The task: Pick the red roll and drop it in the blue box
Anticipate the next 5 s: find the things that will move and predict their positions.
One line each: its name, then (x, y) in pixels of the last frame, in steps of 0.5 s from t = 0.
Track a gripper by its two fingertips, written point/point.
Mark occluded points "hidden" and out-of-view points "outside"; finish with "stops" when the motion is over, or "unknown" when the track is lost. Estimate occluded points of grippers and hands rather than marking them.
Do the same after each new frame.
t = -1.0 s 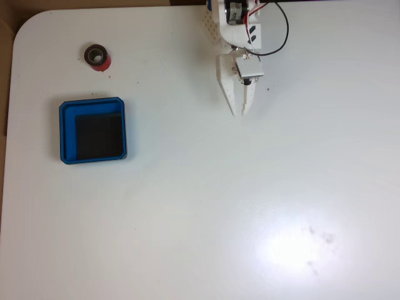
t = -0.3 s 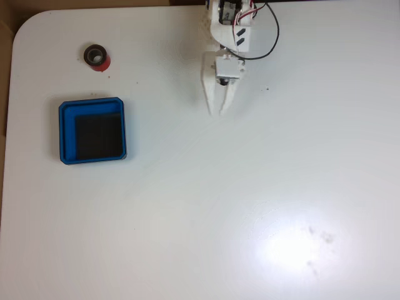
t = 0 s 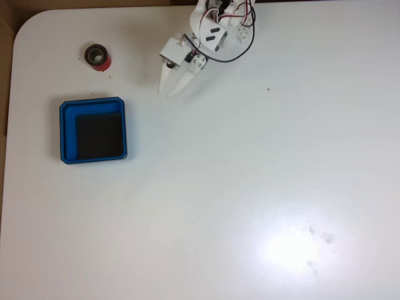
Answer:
red tape roll: (97, 58) (97, 58) (97, 58) (97, 58) (97, 58) (97, 58) (97, 58) (98, 58) (98, 58) (98, 55) (71, 31)
gripper: (161, 94)/(161, 94) (119, 46)/(119, 46) (112, 26)/(112, 26) (110, 27)/(110, 27) (67, 32)/(67, 32) (87, 41)/(87, 41) (92, 51)/(89, 59) (87, 57)/(84, 65) (94, 60)/(91, 68) (94, 59)/(94, 60) (68, 44)/(68, 44)

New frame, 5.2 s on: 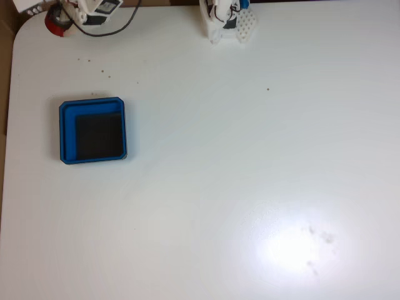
red tape roll: (59, 21) (86, 82) (89, 102) (91, 119) (93, 128) (94, 135) (92, 143) stops
gripper: (54, 28)/(54, 29) (85, 92)/(85, 93) (99, 111)/(99, 112) (89, 125)/(89, 125) (95, 134)/(95, 135) (95, 135)/(97, 142) (80, 73)/(82, 80) (114, 61)/(117, 67) (130, 71)/(135, 76) (206, 114)/(215, 115) (234, 116)/(244, 115)

